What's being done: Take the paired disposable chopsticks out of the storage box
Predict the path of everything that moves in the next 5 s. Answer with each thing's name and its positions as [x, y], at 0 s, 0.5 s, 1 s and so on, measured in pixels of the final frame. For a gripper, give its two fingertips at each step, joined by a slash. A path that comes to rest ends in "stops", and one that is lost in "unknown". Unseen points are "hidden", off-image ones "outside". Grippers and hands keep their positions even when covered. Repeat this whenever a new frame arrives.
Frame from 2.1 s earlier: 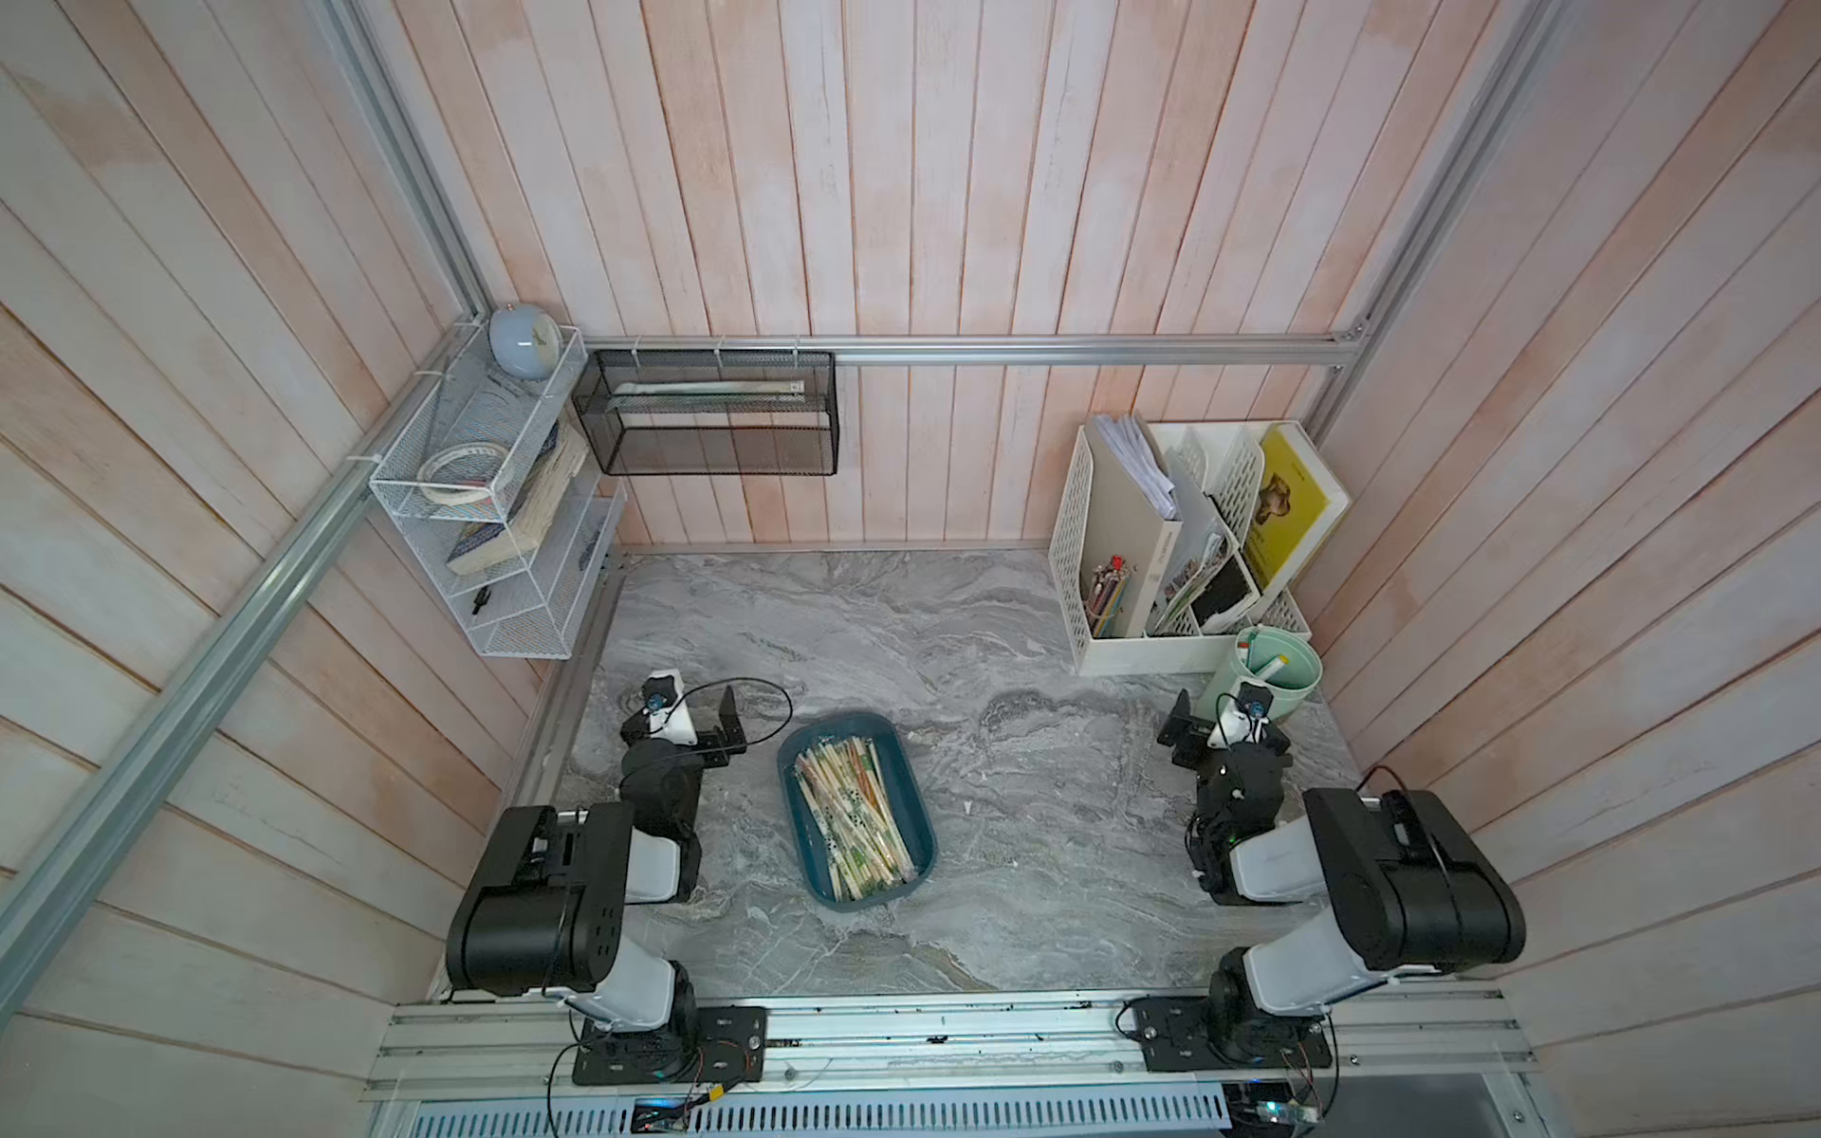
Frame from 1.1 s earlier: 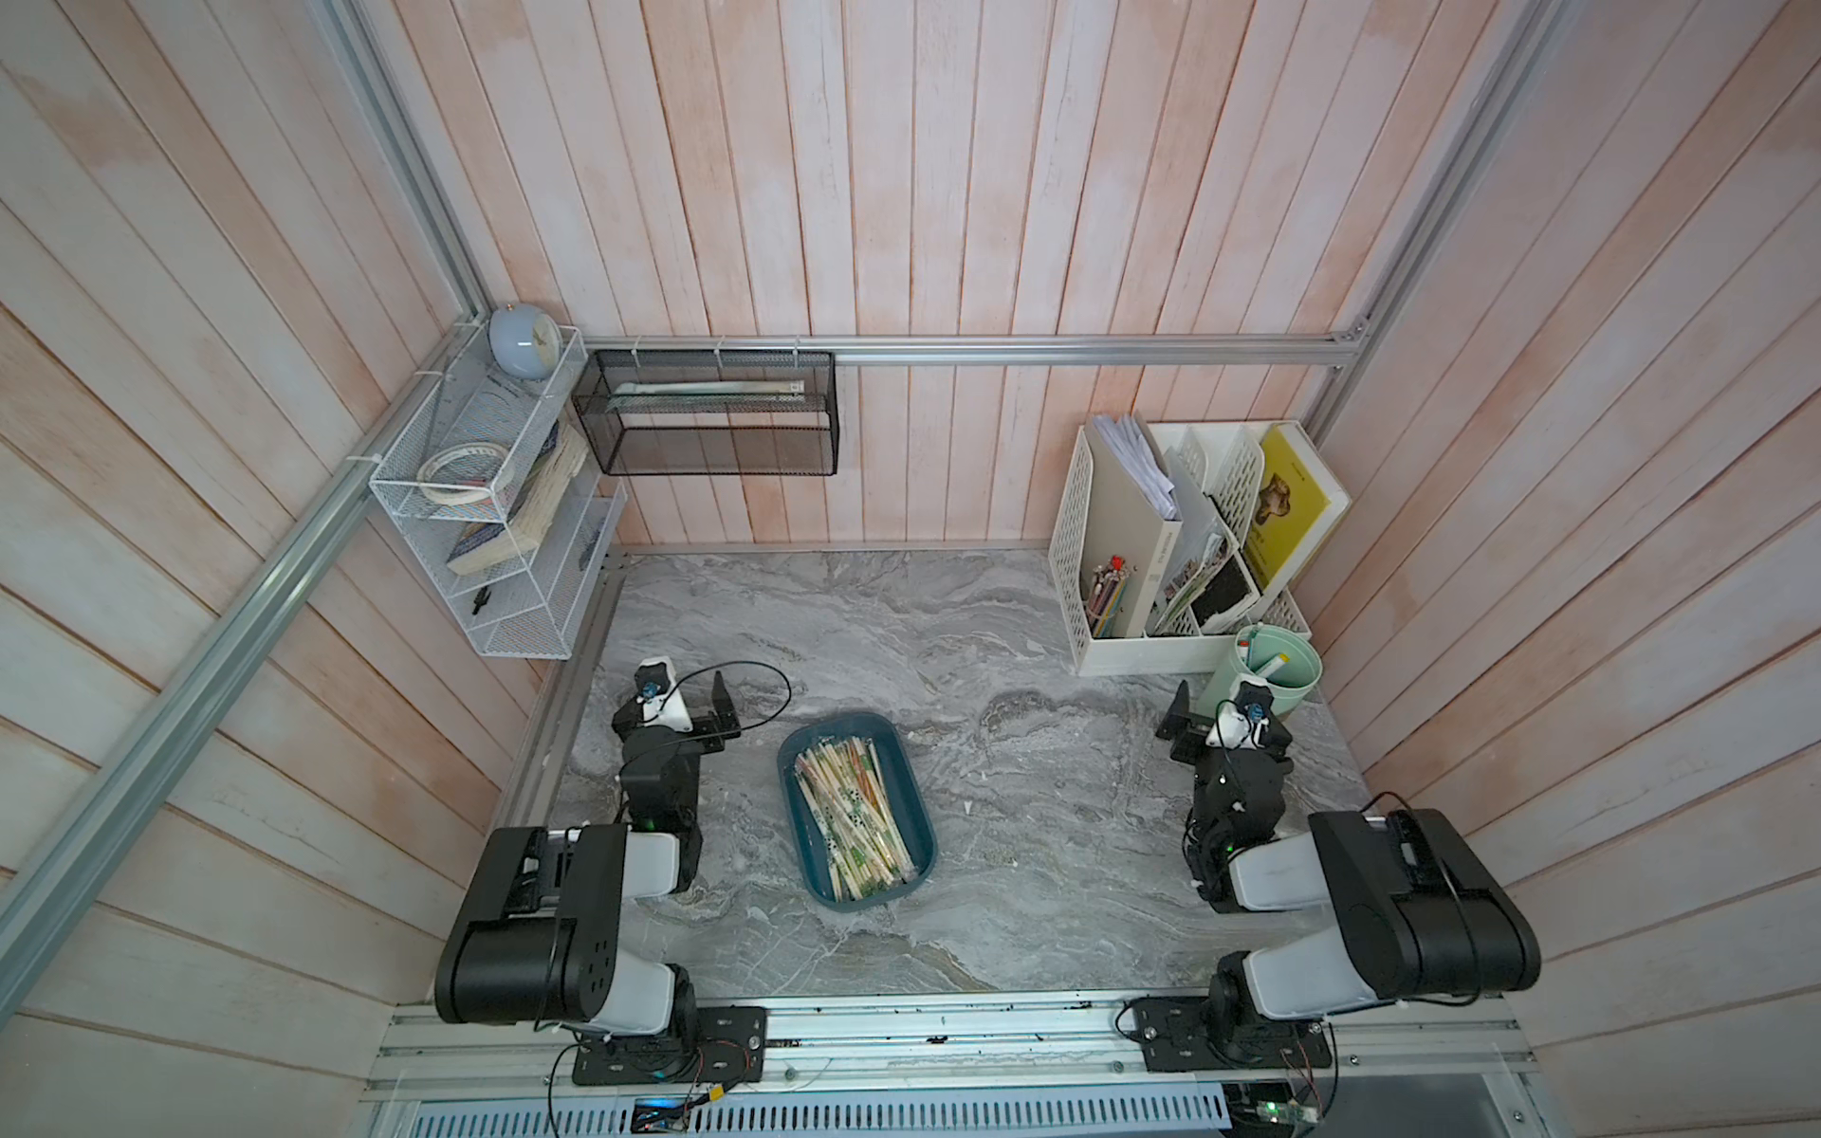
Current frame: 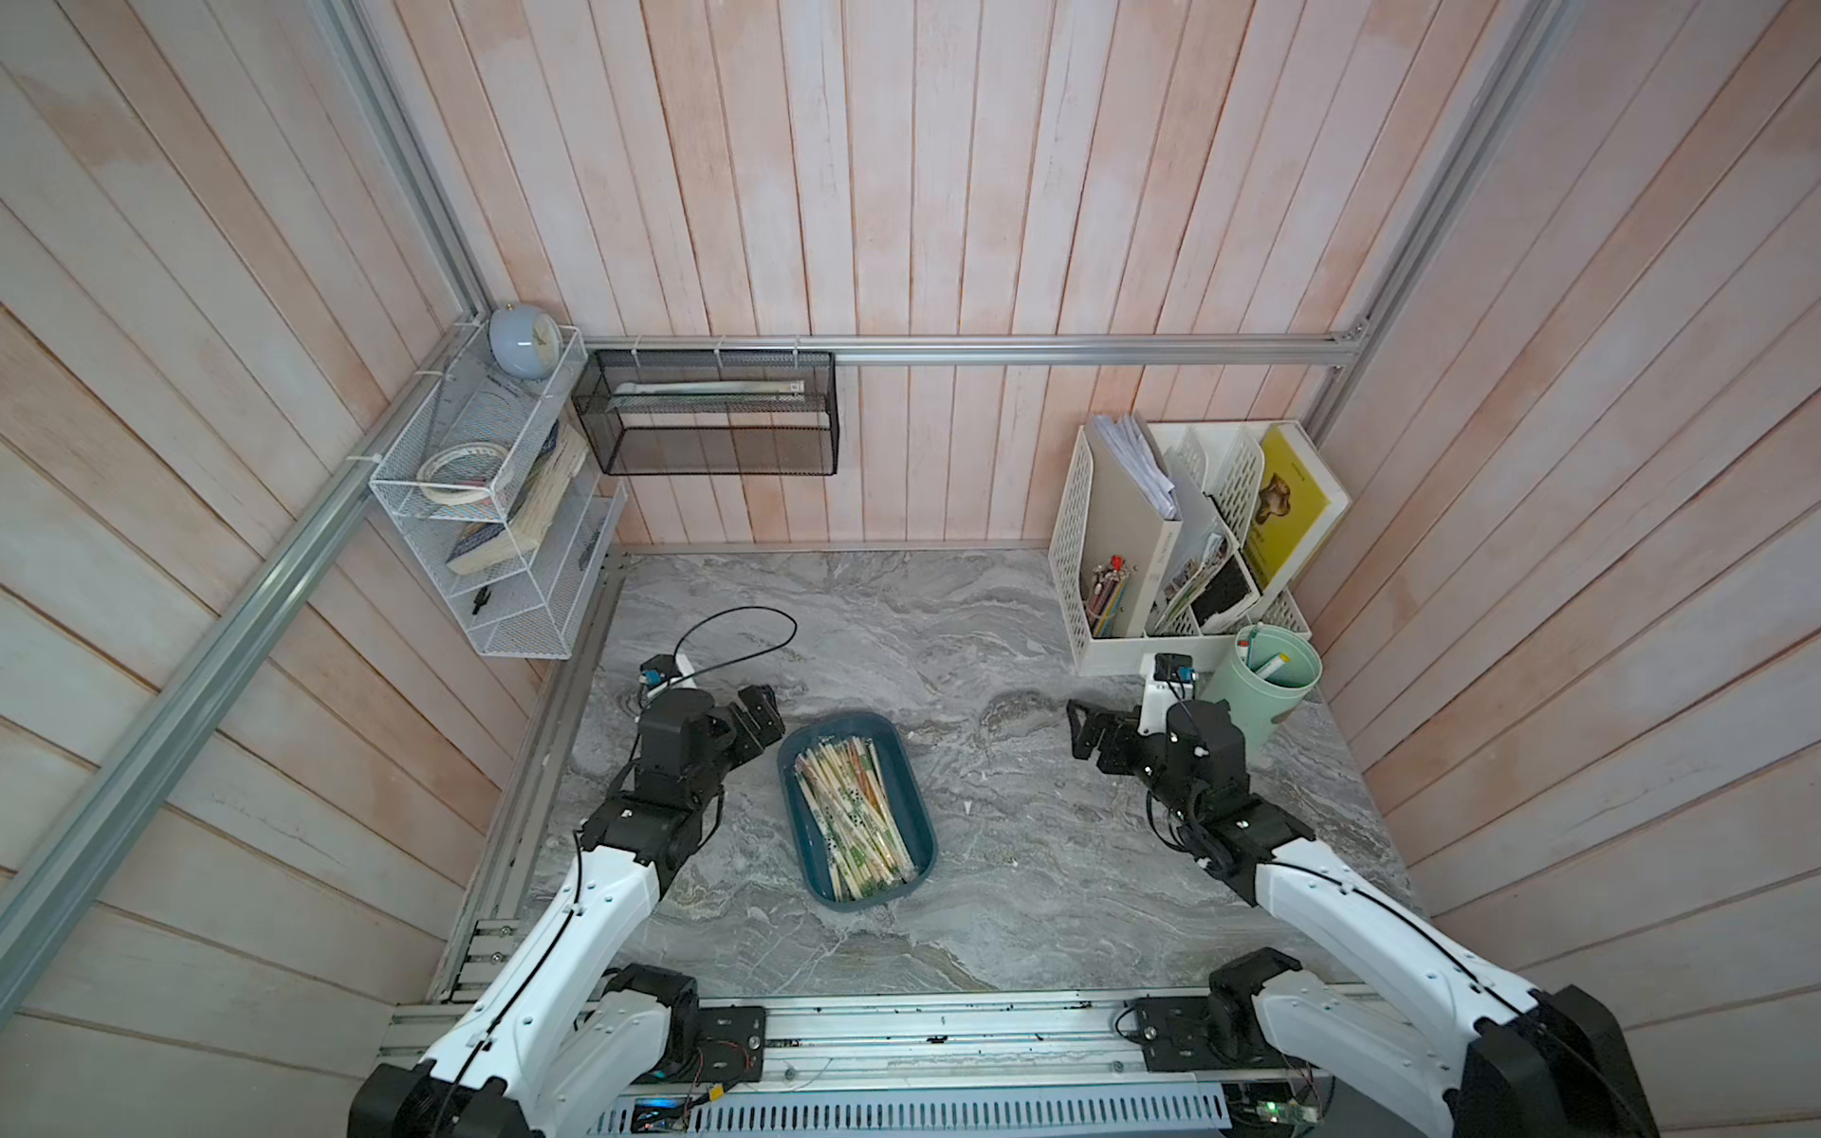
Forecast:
robot's left gripper: [711, 726]/[770, 692] [731, 759]/[789, 725] [756, 775]/[814, 743] [810, 769]/[865, 742] [821, 738]/[876, 715] [801, 772]/[856, 744] [783, 768]/[836, 734] [738, 746]/[792, 707] stops
robot's right gripper: [1071, 704]/[1132, 710] [1060, 714]/[1127, 726] [1012, 736]/[1070, 745] [977, 748]/[1030, 758] [951, 767]/[1001, 775] [916, 758]/[961, 772] [925, 740]/[972, 750] [902, 761]/[927, 756] [878, 808]/[897, 801] [872, 833]/[886, 826] [870, 842]/[881, 837]

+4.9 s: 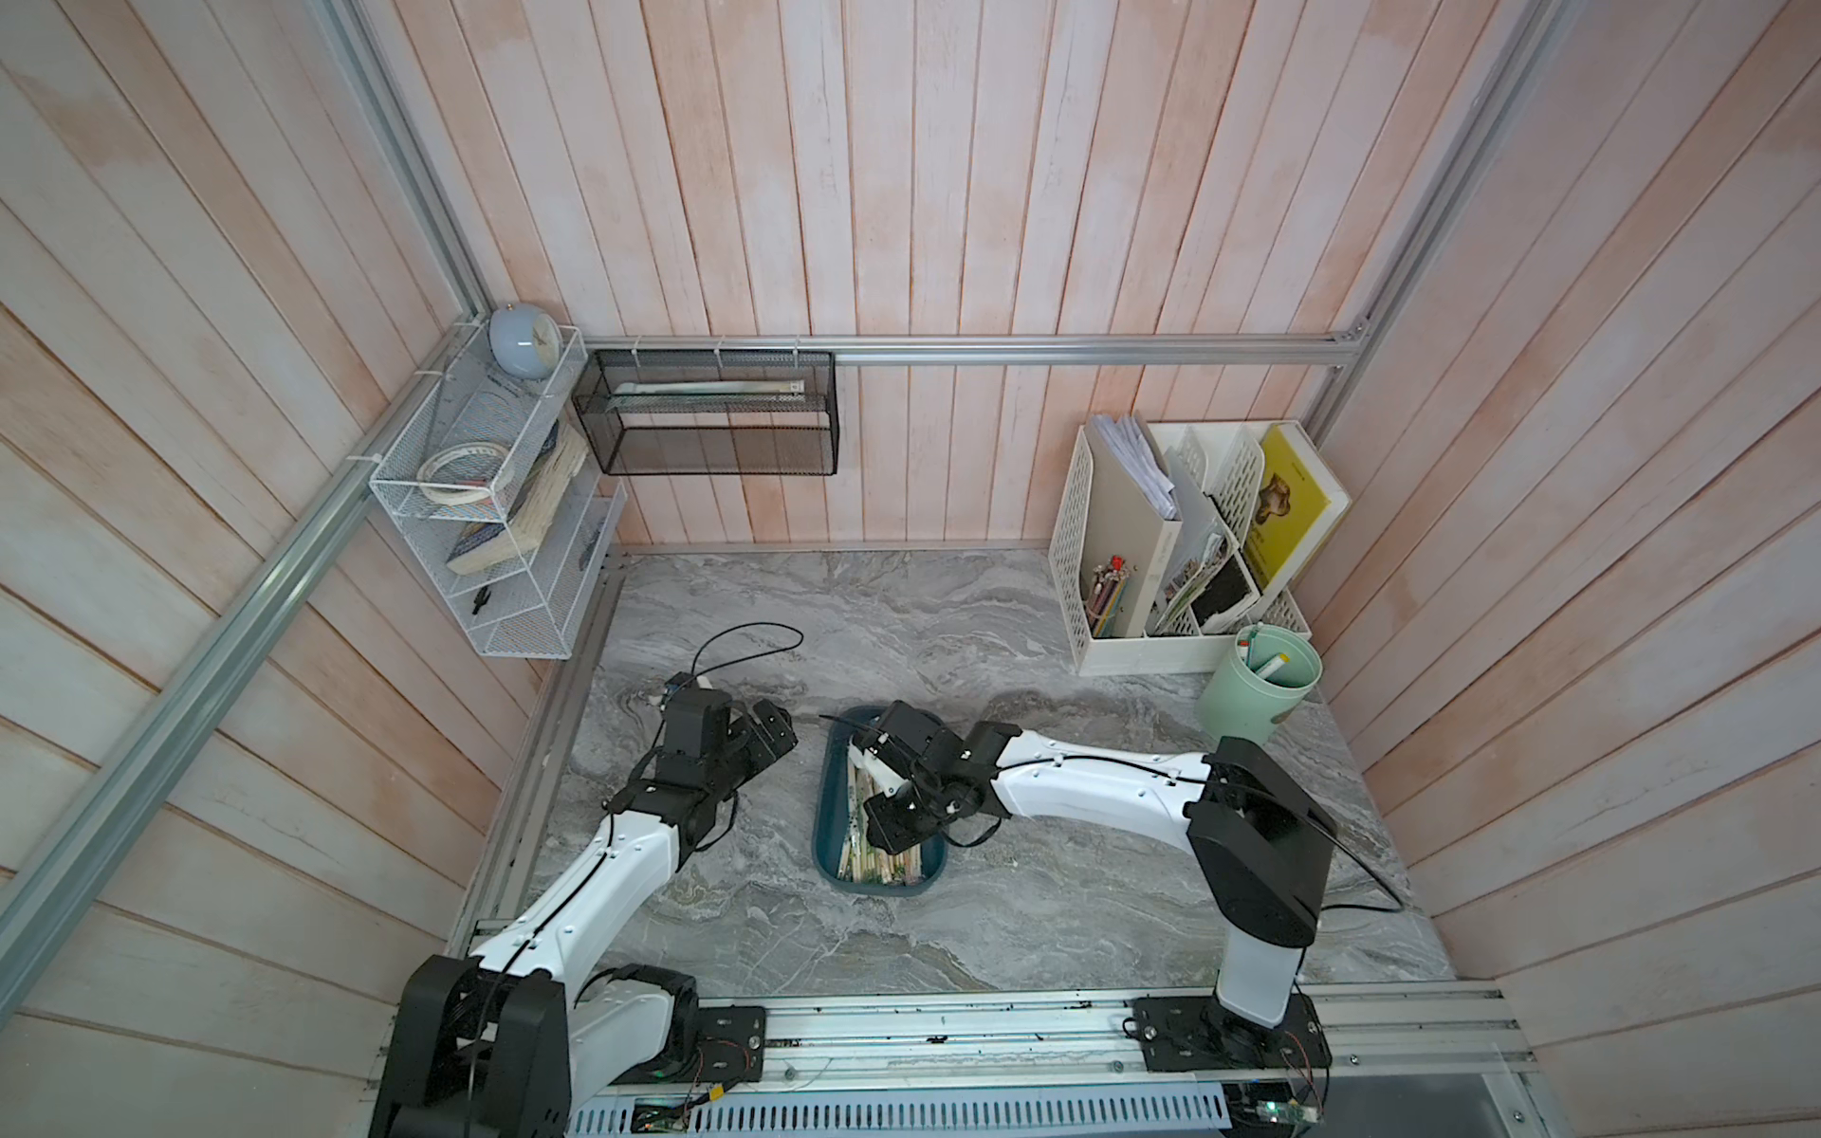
red-wrapped chopstick pair: [891, 802] [891, 802] [891, 802] [874, 805] [906, 780] [949, 748] [1002, 734] [1048, 762] stops
robot's left gripper: [735, 755]/[787, 716] [736, 759]/[788, 720] [739, 762]/[790, 723] [739, 762]/[790, 724] [739, 762]/[791, 724] [739, 758]/[791, 720] [746, 764]/[798, 727] [771, 777]/[825, 742] [778, 769]/[830, 735] [788, 760]/[838, 726] [805, 737]/[853, 704]
robot's right gripper: [870, 841]/[882, 835] [866, 847]/[882, 839] [866, 848]/[880, 840] [871, 845]/[874, 844] [865, 832]/[868, 831] [884, 781]/[886, 781] [1009, 770]/[1011, 770] [1056, 797]/[1058, 798] [1051, 784]/[1084, 788] [1007, 751]/[1061, 759] [984, 743]/[1026, 753]

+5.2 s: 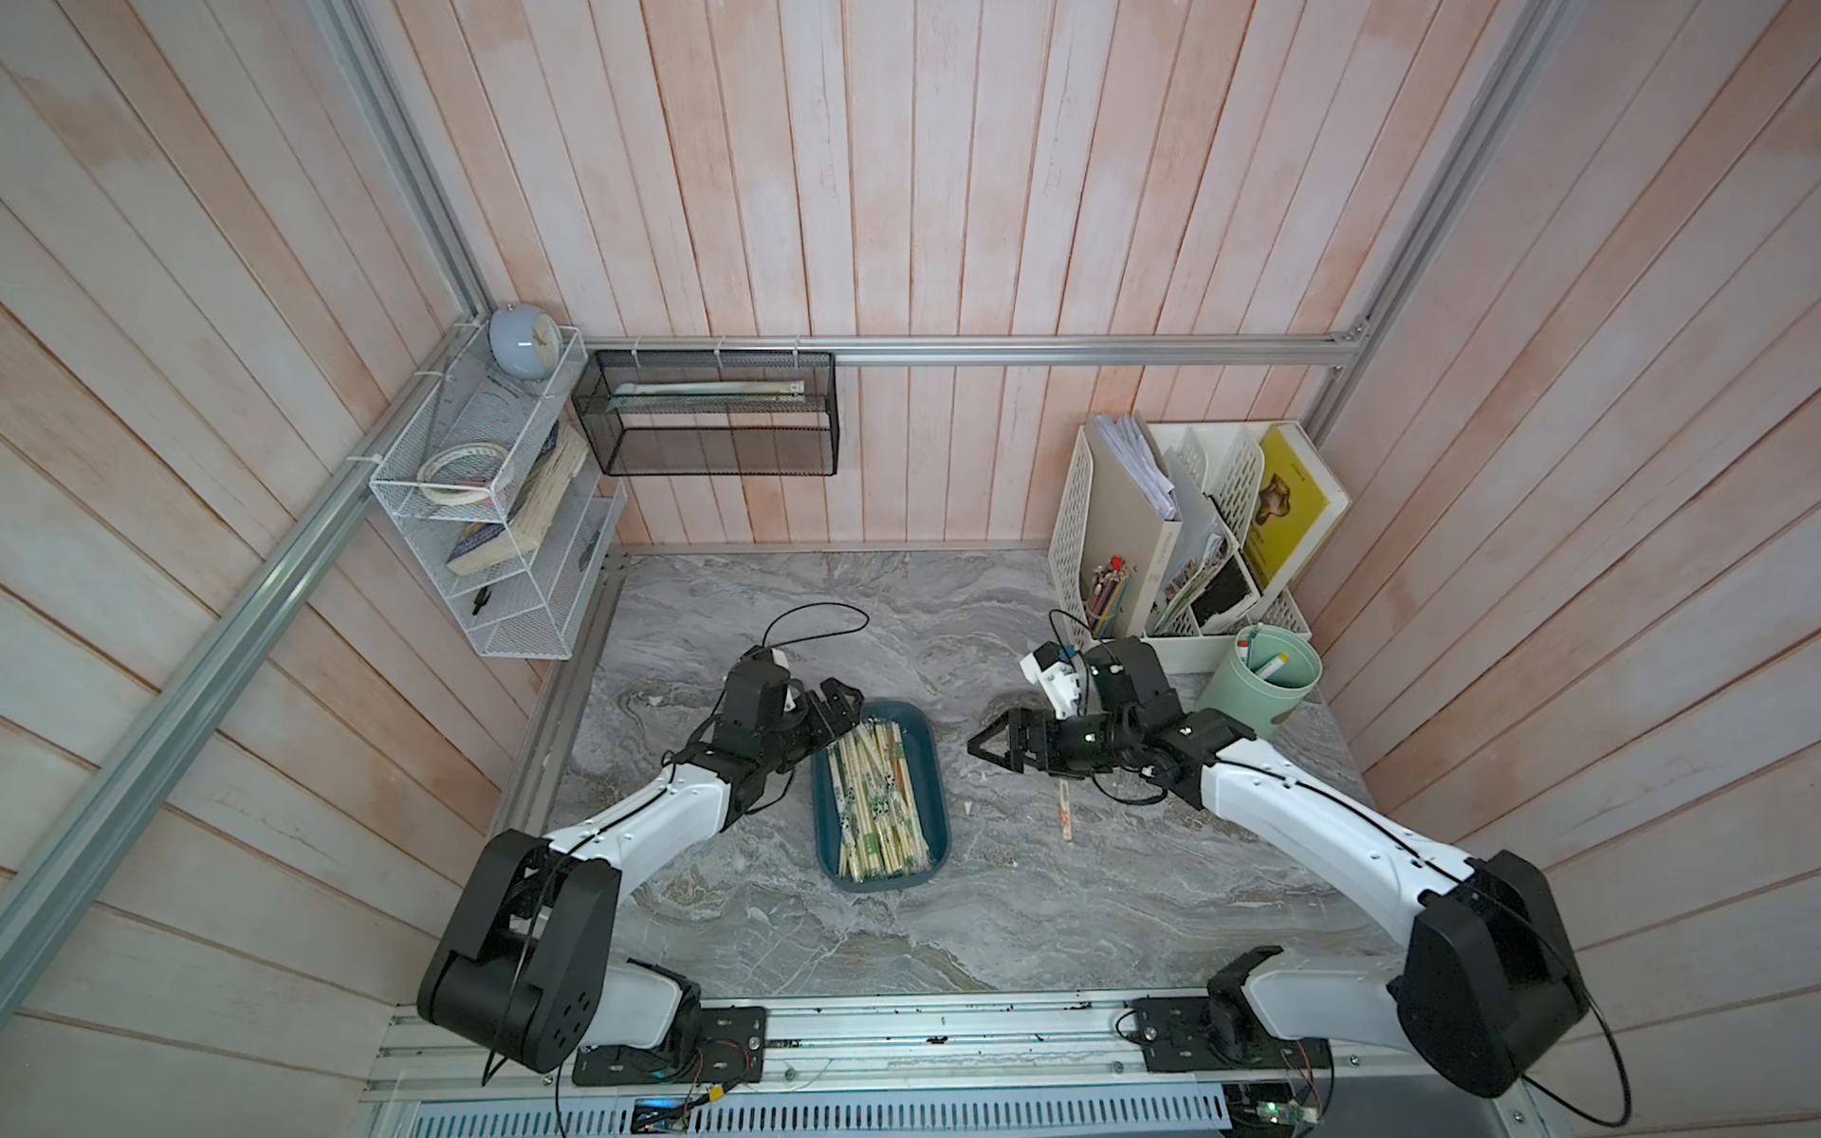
wrapped wooden chopstick pair: [888, 794] [888, 794] [888, 794] [888, 794] [888, 794] [890, 781] [893, 765] [896, 749] [987, 743] [1037, 754] [1044, 759]
robot's left gripper: [814, 729]/[861, 697] [774, 728]/[825, 691] [743, 746]/[795, 707] [740, 758]/[792, 718] [739, 762]/[791, 722] [740, 760]/[792, 721] [742, 759]/[793, 720] [744, 760]/[795, 721] [750, 758]/[801, 720] [769, 757]/[822, 722] [772, 758]/[825, 723]
robot's right gripper: [970, 746]/[1012, 754] [915, 764]/[945, 759] [894, 784]/[913, 777] [886, 799]/[900, 792] [885, 804]/[896, 799] [889, 802]/[892, 801] [867, 791]/[871, 790] [876, 765]/[879, 765] [989, 739]/[993, 739] [1037, 761]/[1041, 762] [1046, 769]/[1057, 770]

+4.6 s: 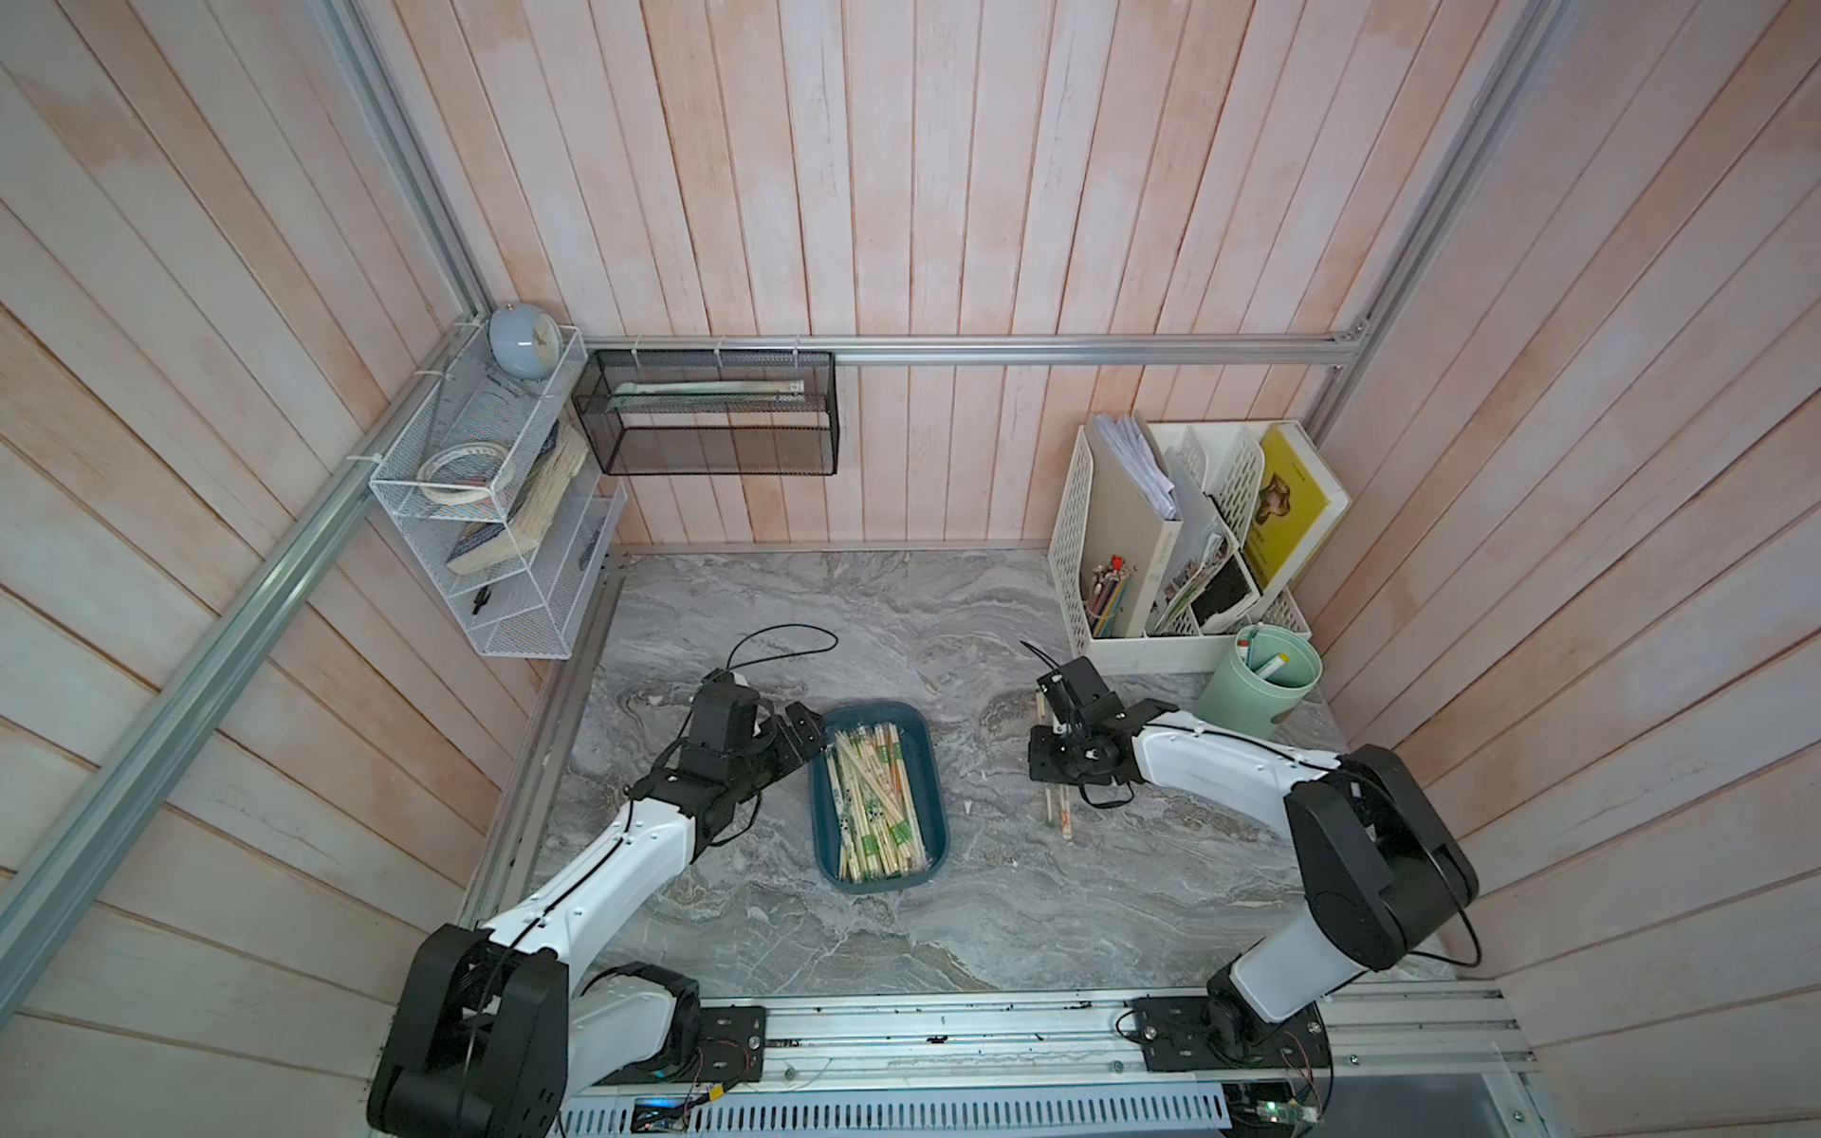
robot's right gripper: [1042, 764]/[1046, 765] [1045, 769]/[1058, 771] [1039, 768]/[1061, 770] [1004, 760]/[1050, 763] [941, 742]/[986, 739] [892, 769]/[928, 760] [871, 791]/[896, 783] [876, 797]/[895, 789] stops

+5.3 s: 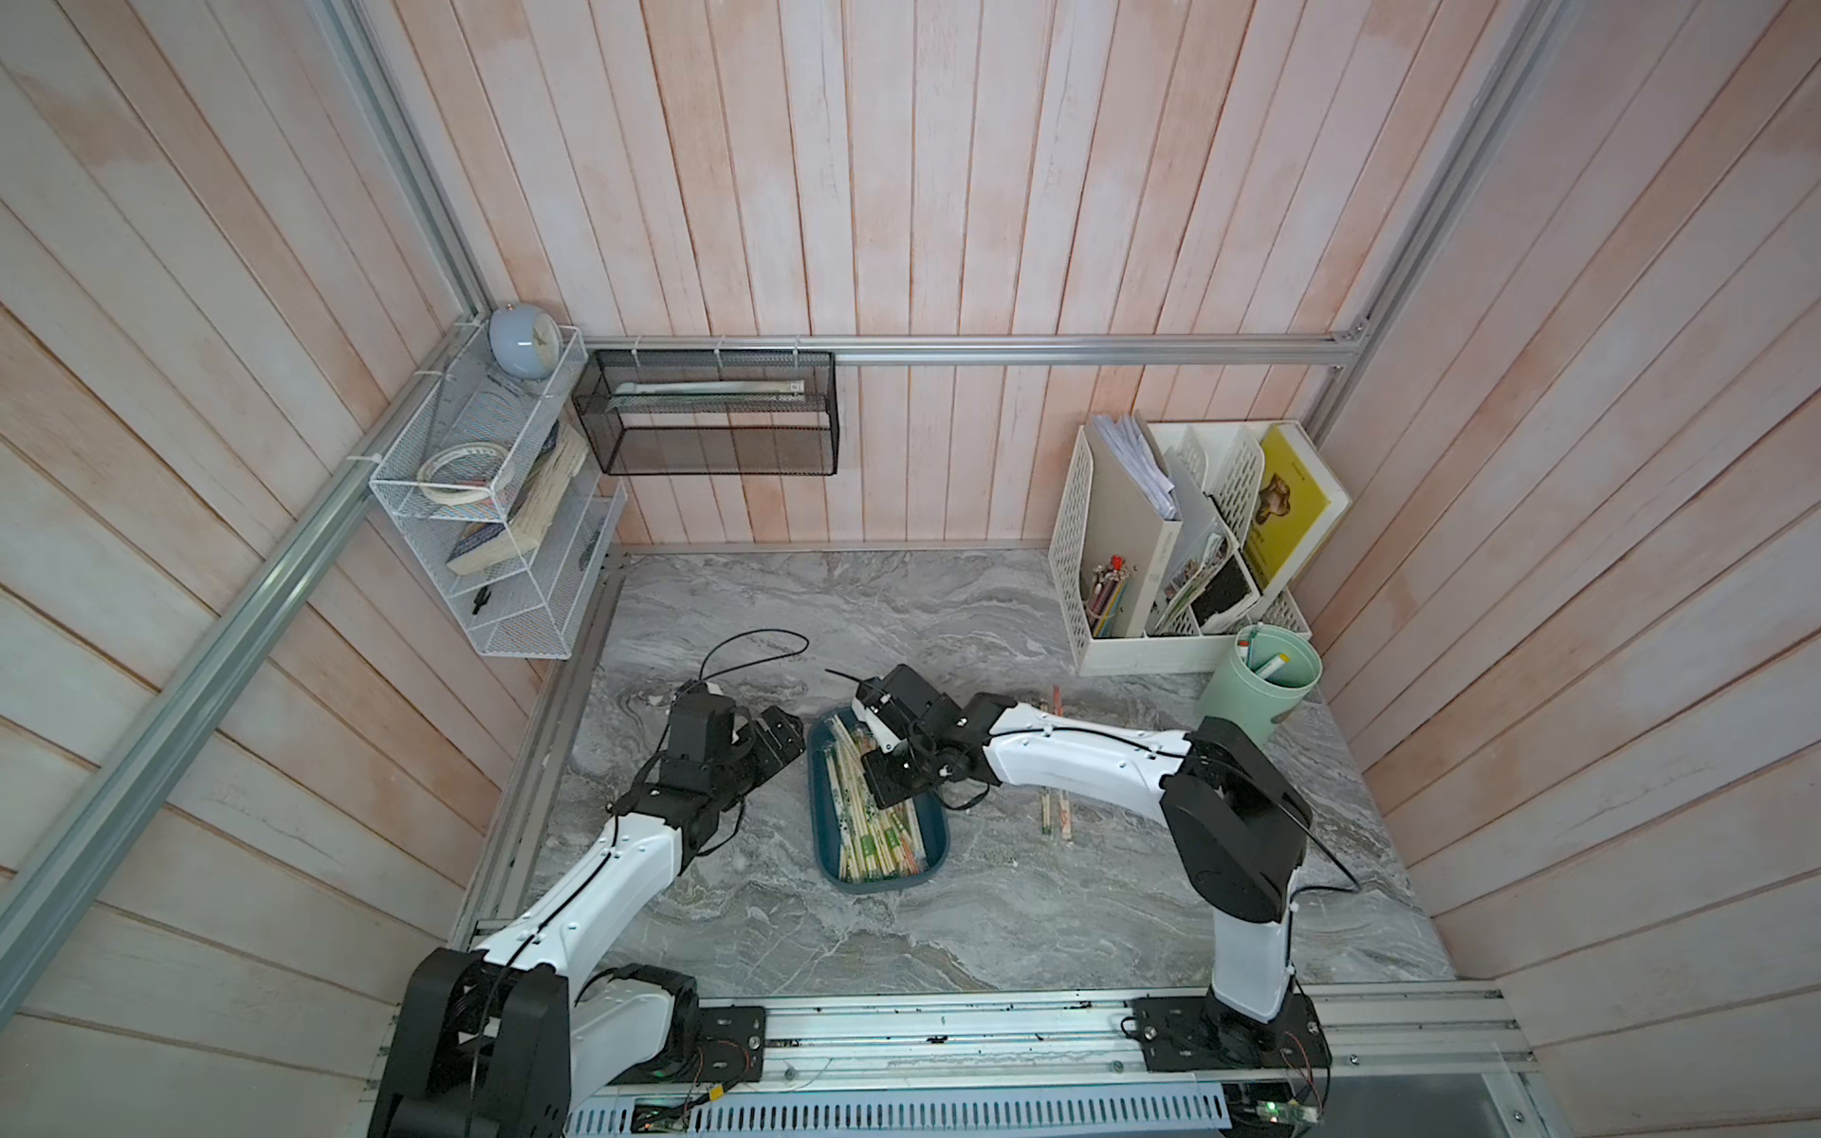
green-printed chopstick pair: [874, 782] [869, 760] [907, 744] [968, 739] [1002, 758] [1024, 767] stops
robot's right gripper: [870, 786]/[873, 785] [861, 762]/[865, 761] [898, 744]/[901, 744] [969, 739]/[972, 739] [999, 762]/[1002, 762] [1022, 768]/[1026, 769] [1028, 771]/[1038, 772] [1028, 764]/[1044, 767] [956, 710]/[975, 711] [904, 750]/[923, 748] [890, 764]/[909, 760]

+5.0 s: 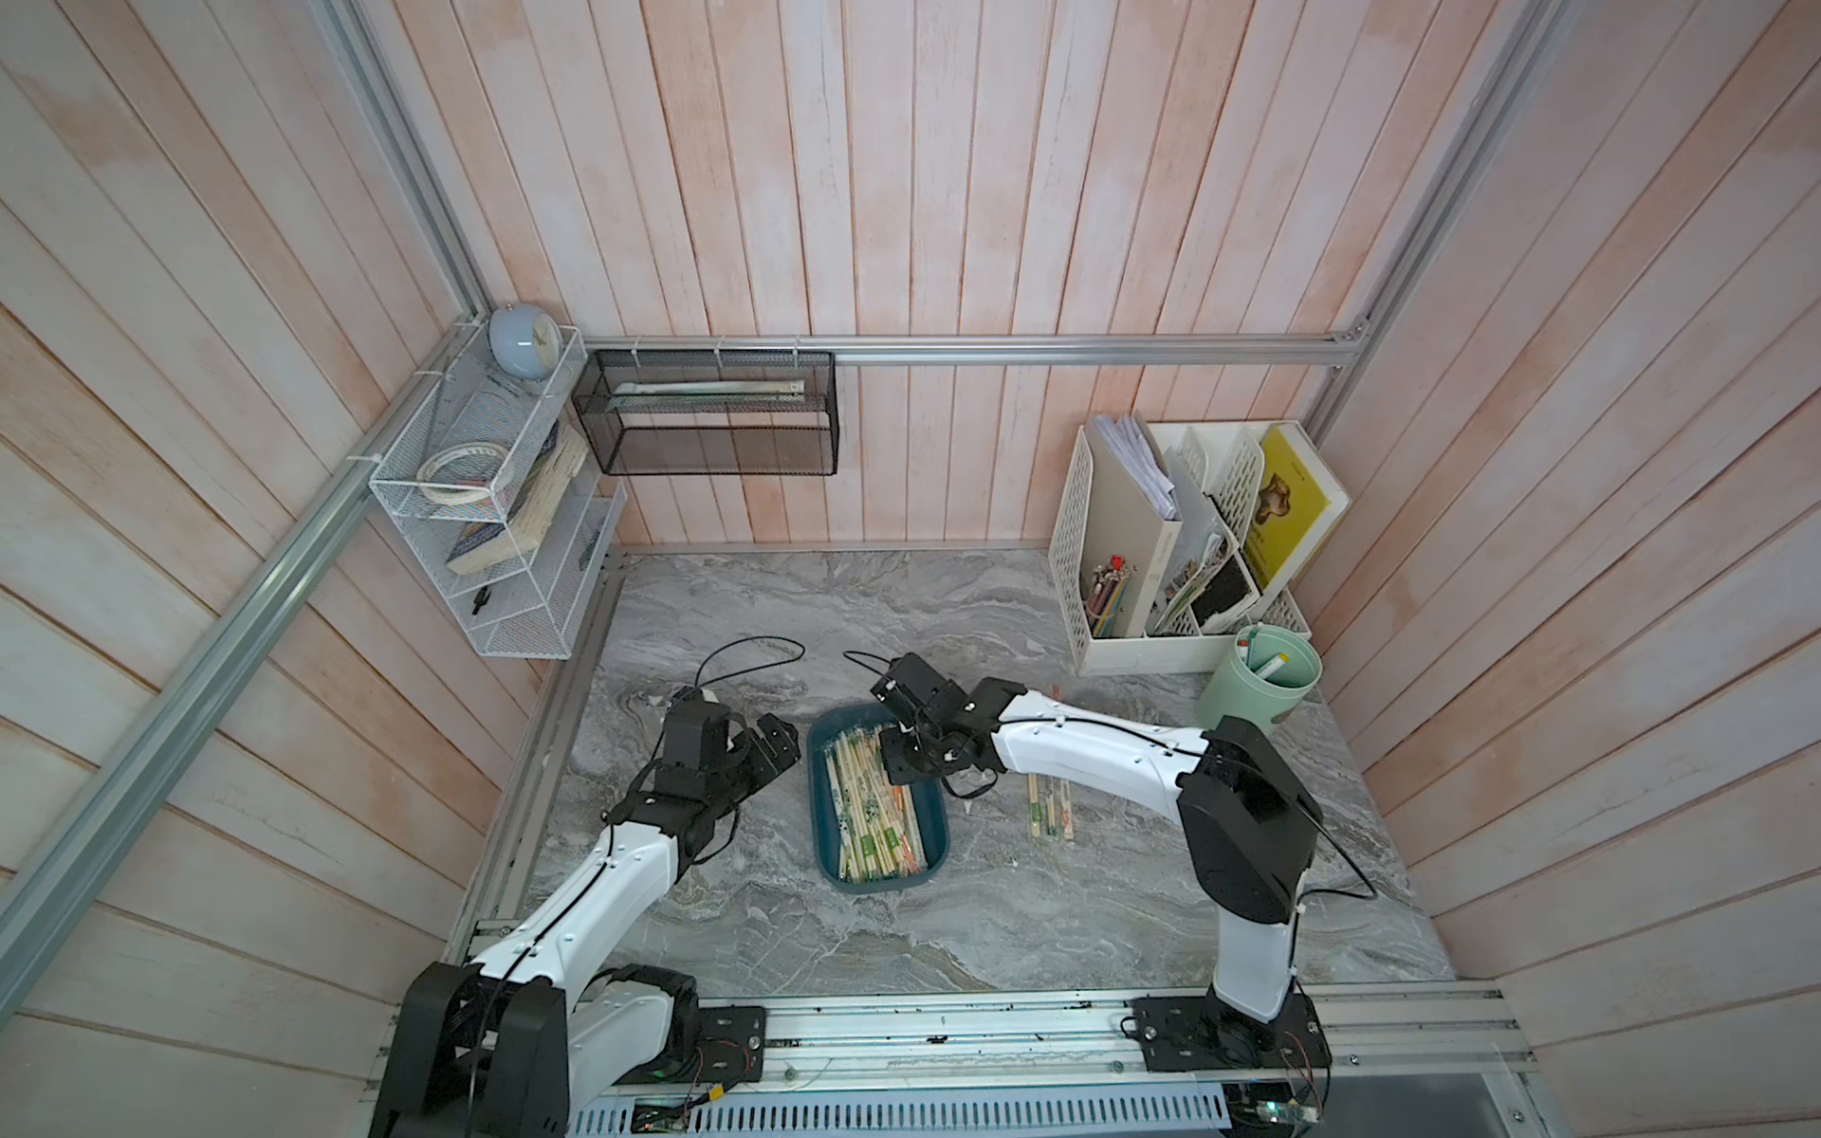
wrapped wooden chopstick pair: [908, 794] [908, 794] [907, 794] [905, 794] [924, 784] [957, 768] [989, 751] [1005, 753] [1017, 760] stops
robot's right gripper: [890, 764]/[909, 760] [890, 777]/[907, 773] [893, 784]/[907, 780] [897, 782]/[903, 781] [891, 767]/[895, 766] [890, 728]/[894, 727] [977, 722]/[981, 722] [1003, 746]/[1006, 746] [1013, 746]/[1017, 746] [1013, 747]/[1026, 747] [995, 717]/[1014, 717]

